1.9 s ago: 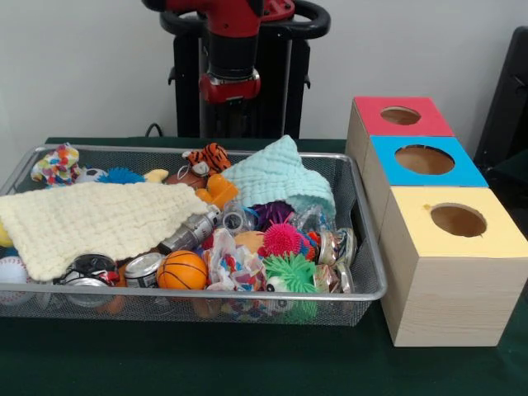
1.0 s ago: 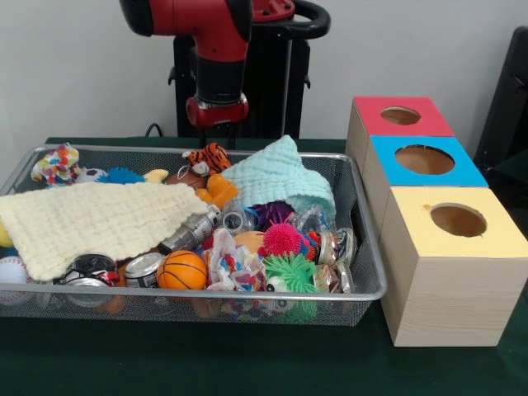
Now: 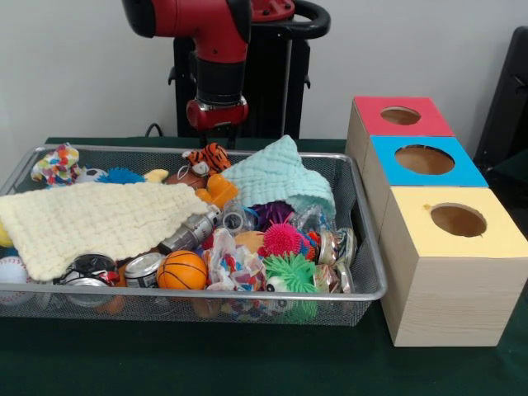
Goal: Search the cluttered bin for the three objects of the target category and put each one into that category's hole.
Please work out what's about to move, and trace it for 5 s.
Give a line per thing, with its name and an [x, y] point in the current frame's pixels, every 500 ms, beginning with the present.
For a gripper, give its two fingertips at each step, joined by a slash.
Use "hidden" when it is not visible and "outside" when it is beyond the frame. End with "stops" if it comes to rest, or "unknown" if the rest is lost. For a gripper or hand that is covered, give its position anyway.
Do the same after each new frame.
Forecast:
gripper: [225, 157]/[207, 162] [222, 157]/[203, 161] [215, 155]/[195, 158] [217, 129]/[196, 131] [224, 121]/[203, 123] [249, 137]/[230, 141] [249, 140]/[230, 144] [240, 145]/[220, 148] [237, 151]/[217, 154] [234, 153]/[213, 157] [227, 138]/[205, 142]

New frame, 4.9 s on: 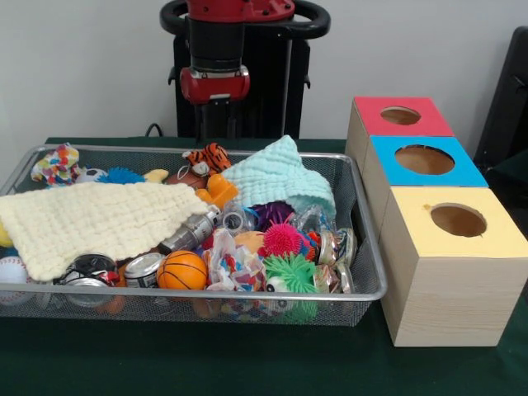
gripper: [227, 136]/[204, 140] [229, 131]/[204, 134] [256, 145]/[234, 149] [261, 157]/[241, 161] [240, 154]/[217, 158] [214, 143]/[189, 144] [239, 146]/[217, 149] [251, 151]/[230, 156] [238, 151]/[216, 155] [233, 151]/[211, 155] [233, 153]/[212, 157]

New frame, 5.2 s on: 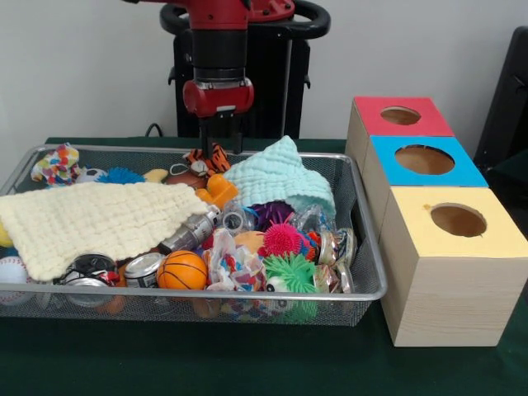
orange striped tiger plush: [207, 161] [205, 162] [192, 159] [192, 159] [189, 156] [183, 122] [216, 86] [285, 70] [324, 62] [349, 59] [372, 64]
gripper: [232, 153]/[211, 157] [220, 170]/[198, 174] [200, 176]/[178, 179] [194, 179]/[188, 179] [193, 179]/[186, 180] [181, 143]/[175, 144] [207, 102]/[200, 103] [283, 87]/[277, 88] [319, 80]/[314, 81] [340, 73]/[335, 74] [369, 77]/[364, 78]

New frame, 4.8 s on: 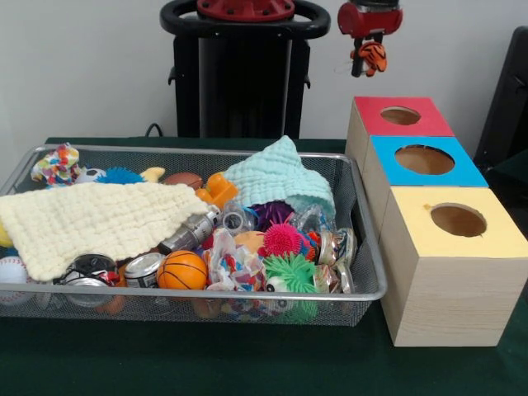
orange striped tiger plush: [370, 59] [374, 72] [369, 80] [369, 84] [379, 71] [389, 48] [398, 47] [402, 67] [401, 77] [402, 77] [408, 81]
gripper: [364, 74]/[360, 75] [366, 86]/[361, 87] [357, 95]/[352, 95] [363, 97]/[358, 97] [373, 90]/[368, 90] [382, 55]/[376, 55] [392, 60]/[386, 60] [395, 82]/[390, 82] [393, 90]/[387, 89] [392, 91]/[387, 91] [401, 97]/[395, 97]

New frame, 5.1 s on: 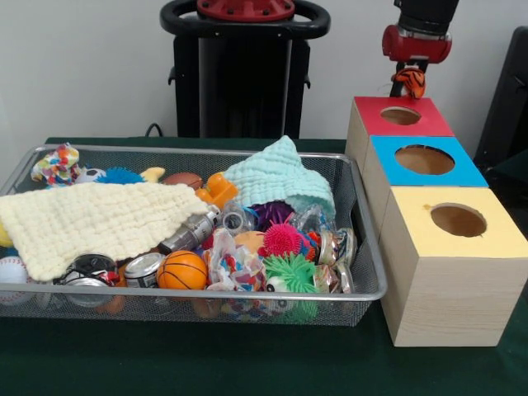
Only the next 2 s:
orange striped tiger plush: [410, 82] [405, 89] [404, 88] [407, 81] [430, 21]
gripper: [401, 99]/[395, 99] [394, 110]/[389, 110] [393, 109]/[388, 109] [404, 84]/[398, 83] [428, 23]/[420, 23]

